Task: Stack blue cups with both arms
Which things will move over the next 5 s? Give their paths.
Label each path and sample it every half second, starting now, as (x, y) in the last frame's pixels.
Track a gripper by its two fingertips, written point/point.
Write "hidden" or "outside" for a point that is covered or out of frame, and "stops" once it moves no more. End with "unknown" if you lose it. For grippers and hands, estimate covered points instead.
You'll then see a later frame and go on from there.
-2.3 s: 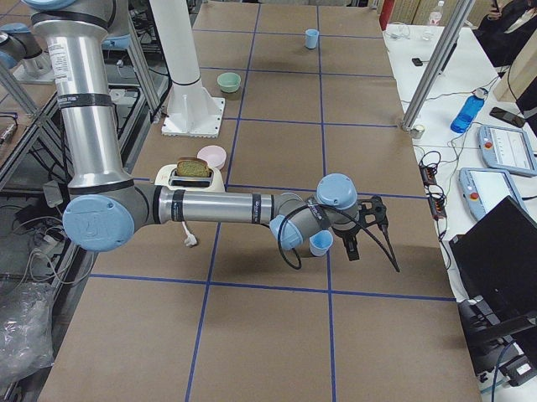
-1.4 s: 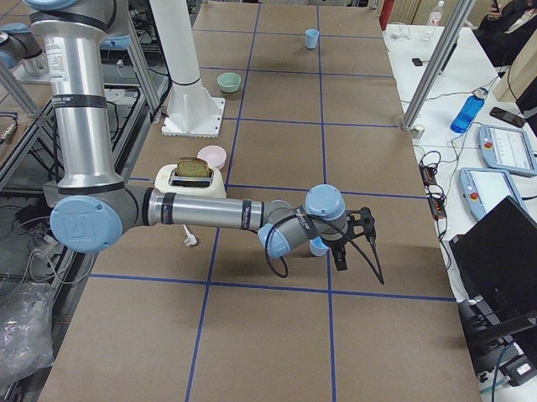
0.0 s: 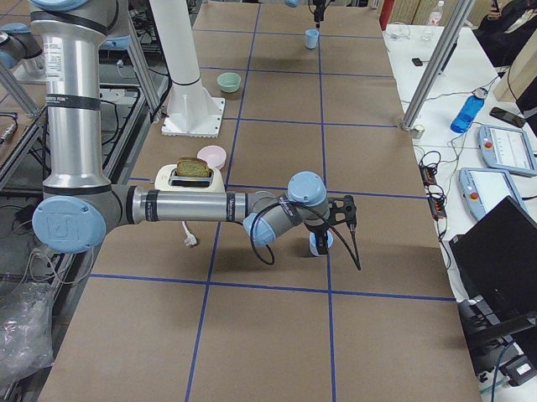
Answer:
light blue cup: (321, 243) (321, 243) (321, 243) (321, 243) (321, 243) (321, 243) (321, 243) (321, 243) (321, 243) (325, 236) (330, 230)
light blue cup: (311, 39) (311, 39) (311, 39) (311, 39) (315, 39) (323, 38) (316, 47) (312, 56) (309, 63) (307, 68) (304, 74)
robot's left gripper: (321, 21)/(317, 28) (317, 26)/(313, 33) (315, 29)/(311, 35) (313, 34)/(311, 37) (315, 36)/(315, 36) (322, 35)/(322, 36) (316, 45)/(316, 46) (309, 56)/(309, 56) (308, 61)/(308, 61) (307, 62)/(307, 63) (304, 70)/(304, 70)
robot's right gripper: (322, 221)/(325, 248) (323, 220)/(326, 247) (323, 220)/(326, 247) (325, 219)/(327, 245) (324, 220)/(327, 246) (325, 231)/(328, 257) (328, 236)/(331, 261) (327, 239)/(331, 263) (323, 243)/(326, 268) (323, 243)/(324, 260) (331, 238)/(332, 239)

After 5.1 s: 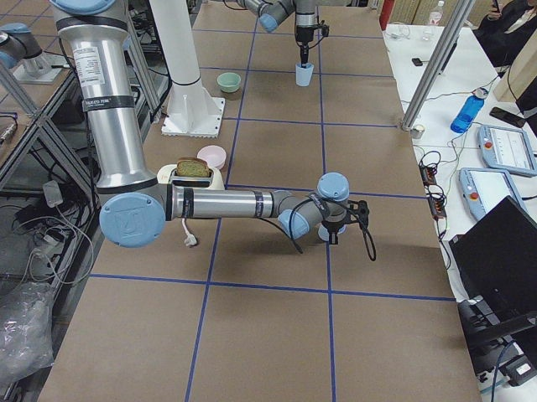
light blue cup: (331, 229) (353, 199) (368, 177) (370, 166) (372, 158) (374, 151) (375, 143) (356, 126) (337, 108) (317, 90) (310, 90)
light blue cup: (304, 75) (300, 92) (298, 105) (297, 110) (296, 113) stops
robot's left gripper: (303, 72)/(303, 72) (297, 91)/(297, 91) (297, 102)/(297, 102) (296, 107)/(296, 108) (296, 108)/(296, 109) (295, 109)/(295, 110) (301, 95)/(300, 101) (330, 40)/(330, 43) (345, 0)/(343, 3) outside outside
robot's right gripper: (333, 236)/(333, 237) (354, 211)/(354, 212) (368, 182)/(368, 183) (373, 170)/(373, 171) (374, 166)/(374, 167) (374, 165)/(374, 166) (377, 150)/(377, 151) (361, 121)/(361, 122) (342, 102)/(342, 103) (317, 94)/(317, 95) (303, 93)/(303, 93)

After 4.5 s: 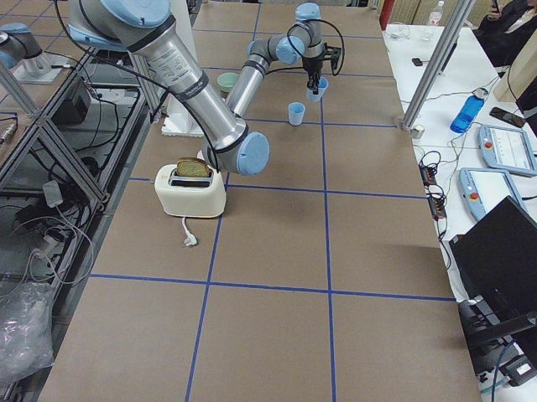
light blue cup: (316, 90) (309, 90) (303, 90) (301, 94) (300, 99) (298, 104) (297, 109) stops
robot's right gripper: (316, 94)/(316, 95) (302, 93)/(302, 93) (303, 94)/(303, 95) (300, 101)/(300, 101) (300, 104)/(300, 105) (301, 103)/(301, 105) (313, 94)/(314, 107) (343, 129)/(350, 145) (351, 183)/(361, 205) (339, 228)/(349, 256) (326, 244)/(334, 274)

